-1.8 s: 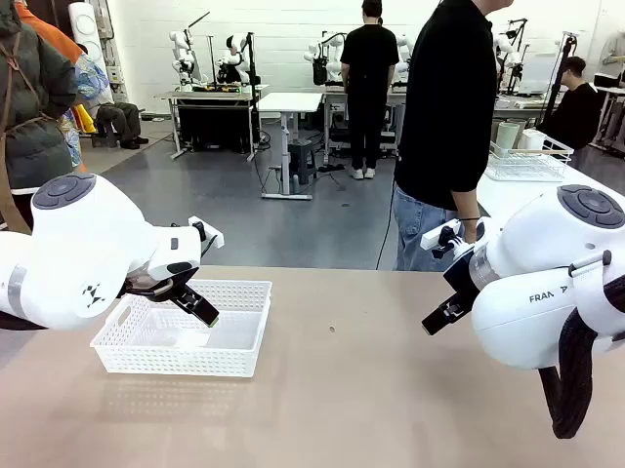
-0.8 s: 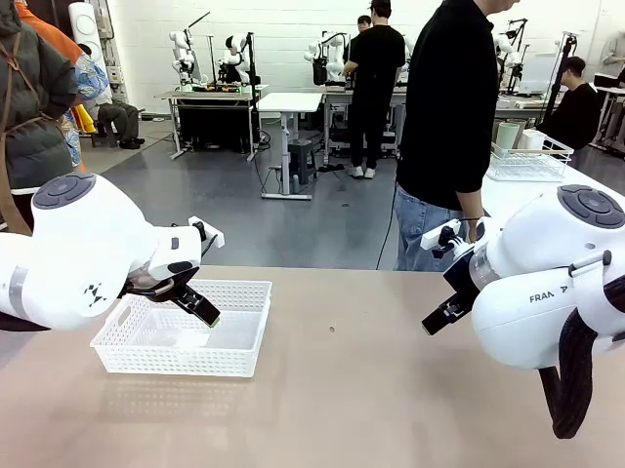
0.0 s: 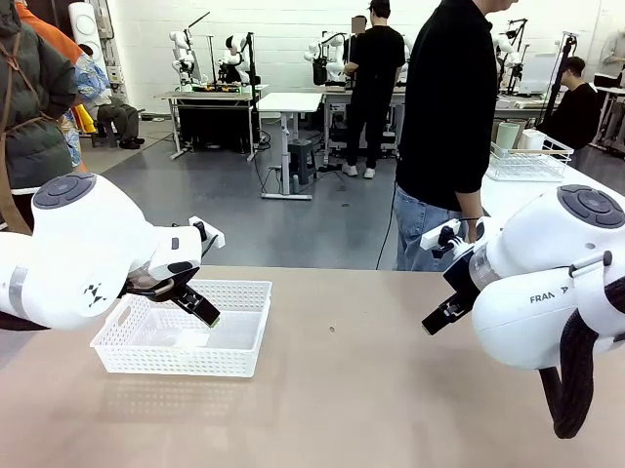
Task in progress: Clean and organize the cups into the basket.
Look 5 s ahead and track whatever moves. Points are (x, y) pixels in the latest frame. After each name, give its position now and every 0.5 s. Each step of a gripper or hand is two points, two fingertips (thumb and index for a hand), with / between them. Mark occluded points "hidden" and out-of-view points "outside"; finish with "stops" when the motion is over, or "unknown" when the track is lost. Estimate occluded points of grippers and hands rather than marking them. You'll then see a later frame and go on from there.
green cup: (506, 139) (506, 139) hidden hidden hidden (538, 101) (534, 103) (530, 106) hidden (510, 110) (508, 124)
blue cloth: hidden hidden hidden hidden (556, 173) (538, 137) (533, 138) (528, 139) (538, 150) (525, 146) (521, 159)
hand on the left: (481, 241)/(475, 254) outside outside outside (570, 149)/(577, 158) (566, 98)/(574, 105) (559, 108)/(567, 115) (553, 117)/(561, 126) (545, 107)/(555, 113) (557, 101)/(566, 109) (550, 96)/(563, 113)
hand on the right: outside outside outside (515, 114)/(520, 120) outside (535, 91)/(529, 101) (529, 93)/(523, 104) (523, 96)/(518, 106) (519, 103)/(523, 110) outside (512, 109)/(518, 116)
robot's left gripper: (211, 322)/(181, 299) (185, 285)/(157, 252) (178, 286)/(150, 251) (164, 258)/(137, 248) (104, 217)/(98, 249) (62, 233)/(46, 268) (6, 220)/outside outside outside stops
robot's right gripper: (461, 304)/(428, 326) (485, 263)/(448, 296) (494, 265)/(455, 300) (512, 260)/(478, 271) (582, 274)/(588, 251) outside outside outside outside stops

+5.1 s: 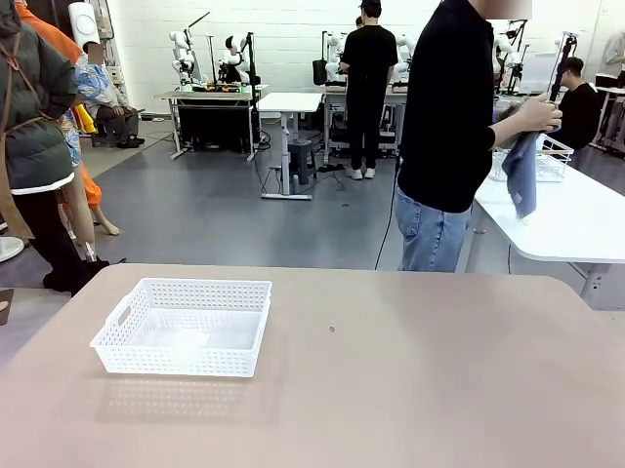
green cup: (508, 128) (516, 165) (508, 274) (467, 330) stops
blue cloth: (522, 163) (523, 168) (512, 176) (510, 178) (502, 171) (494, 164) (488, 158) (492, 156) (495, 154) (506, 148) (517, 141)
hand on the left: (547, 96)/(561, 114) (542, 146)/(552, 158) (526, 238)/(512, 260) (491, 276)/(466, 301) (497, 218)/(484, 237) (504, 160)/(503, 172) (510, 114)/(518, 121) (514, 113)/(523, 121) (519, 112)/(527, 121) (523, 108)/(534, 124) (532, 109)/(536, 120)
hand on the right: (512, 109)/(518, 116) (524, 123)/(530, 129) (522, 143)/(535, 145) (521, 142)/(532, 147) (513, 130)/(523, 136) (505, 119)/(513, 124) (500, 109)/(507, 115) (504, 109)/(510, 114) (508, 108)/(514, 114) outside (499, 121)/(507, 124)
robot's left gripper: outside outside outside outside outside (27, 231)/outside (81, 259)/(34, 252) (102, 254)/(55, 251) (108, 255)/(61, 251) (157, 265)/(115, 258) (163, 263)/(122, 256)
robot's right gripper: outside outside outside outside outside outside (584, 333)/(588, 355) (578, 347)/(585, 366) (567, 332)/(580, 366) (529, 324)/(546, 363) (520, 322)/(534, 354)

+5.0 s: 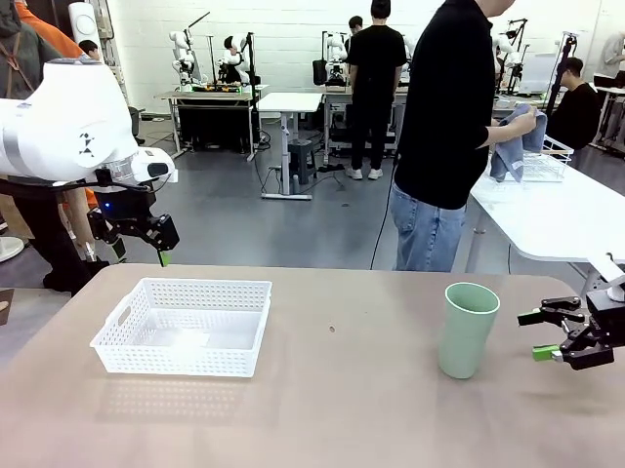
blue cloth: (517, 141) (525, 134) (532, 127) (536, 122) (532, 121) (530, 120) (536, 122) (536, 123) (530, 121) stops
hand on the left: (532, 109)/(536, 120) (530, 103)/(536, 111) (527, 96)/(536, 103) (526, 92)/(538, 97) (529, 91)/(542, 97) (532, 91)/(547, 98) (531, 92)/(545, 97) (531, 92)/(543, 97) (532, 92)/(545, 98) stops
hand on the right: (499, 121)/(507, 124) outside outside outside outside (528, 78)/(541, 73) (527, 81)/(536, 73) outside outside (527, 80)/(542, 75) outside
robot's left gripper: (163, 263)/(122, 256) (163, 263)/(122, 256) (135, 281)/(94, 273) (124, 313)/(82, 305) (123, 321)/(81, 313) (123, 320)/(81, 313) (123, 320)/(81, 312) (126, 327)/(84, 321) (124, 343)/(94, 339) (120, 341)/(102, 339) (114, 340)/(107, 339)
robot's right gripper: (520, 322)/(534, 354) (520, 322)/(535, 356) (503, 328)/(521, 361) (486, 323)/(500, 353) (473, 324)/(486, 354) (464, 326)/(478, 356) (453, 326)/(467, 356) (447, 328)/(462, 358) (444, 332)/(453, 353) stops

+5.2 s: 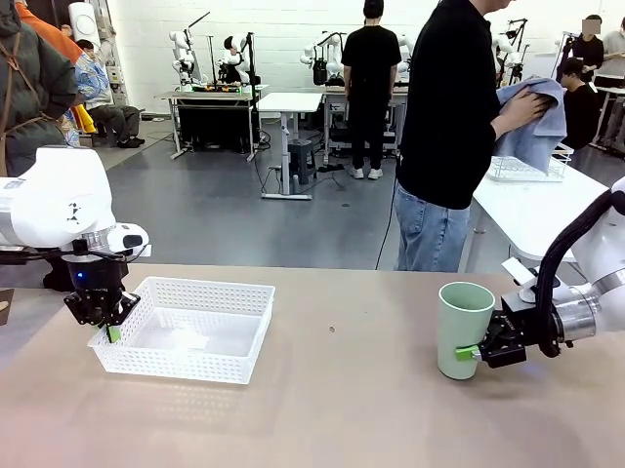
white perforated basket: (186, 331) (217, 327) (247, 323) (277, 319) (298, 320) (320, 320) (329, 321) stops
green cup: (464, 330) (508, 287) (553, 244) (598, 201) (609, 201) (620, 201) (586, 200) (522, 199) (459, 198) (465, 205) (466, 207)
hand on the left: (526, 89)/(548, 98) (529, 92)/(549, 102) (532, 95)/(550, 106) (534, 98)/(551, 110) (534, 99)/(551, 110) (534, 100)/(551, 110) outside outside outside outside outside
robot's left gripper: (111, 340)/(108, 339) (112, 340)/(109, 340) (155, 325)/(152, 325) (204, 323)/(201, 323) (243, 330)/(240, 329) (256, 328)/(253, 328) stops
robot's right gripper: (443, 335)/(450, 350) (450, 323)/(461, 347) (503, 255)/(514, 285) (578, 199)/(588, 232) (614, 177)/(623, 211) (614, 183)/(623, 212) (615, 179)/outside (544, 160)/(556, 198) (456, 205)/(465, 237) (456, 207)/(466, 239) (460, 210)/(470, 242)

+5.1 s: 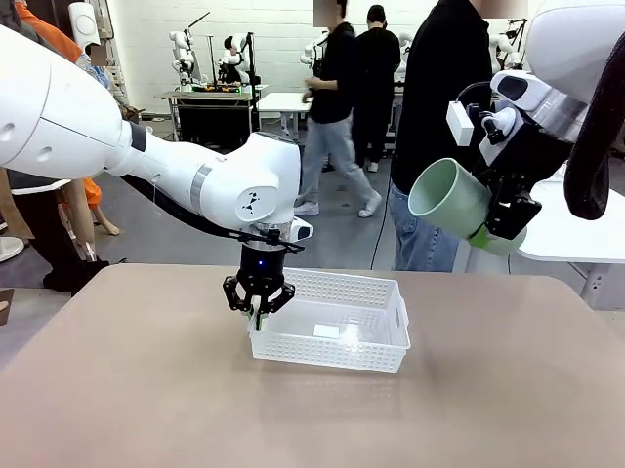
green cup: (466, 207) (459, 198) (440, 225) (421, 251) (405, 266) (392, 262) (380, 273) (368, 283) (365, 290) (361, 297) (355, 310)
robot's right gripper: (463, 213)/(474, 245) (455, 205)/(466, 237) (453, 216)/(467, 248) (438, 268)/(458, 293) (391, 265)/(403, 288) (392, 267)/(404, 290) (382, 270)/(392, 293) (369, 288)/(374, 309) (367, 295)/(370, 316) (365, 303)/(366, 322) (358, 318)/(359, 336)

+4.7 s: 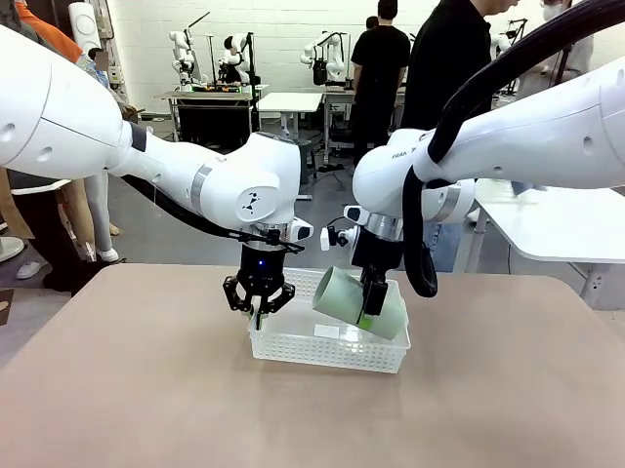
green cup: (358, 304) (353, 314) (357, 331) stops
brown cup: hidden hidden hidden hidden hidden (505, 122) (510, 127) (504, 194) (483, 287) (473, 320) (473, 320)
blue cloth: (524, 158) hidden hidden (516, 163) (516, 161) (512, 158) (515, 154) (509, 156) (506, 158) (509, 154) (503, 150)
hand on the left: outside outside outside outside outside (538, 97)/(552, 114) (531, 109)/(543, 120) (519, 168)/(513, 191) (497, 247)/(474, 276) (515, 216)/(509, 233) (531, 111)/(540, 124)
hand on the right: outside outside outside outside outside outside (498, 113)/(508, 113) (510, 120)/(526, 114) (519, 129)/(535, 119) (519, 129)/(530, 120) (514, 116)/(523, 113)
robot's right gripper: (362, 309)/(363, 327) (356, 318)/(358, 338) (354, 316)/(356, 337) (365, 292)/(367, 313) (444, 235)/(454, 266) (514, 242)/(532, 277) (550, 265)/(568, 291) stops

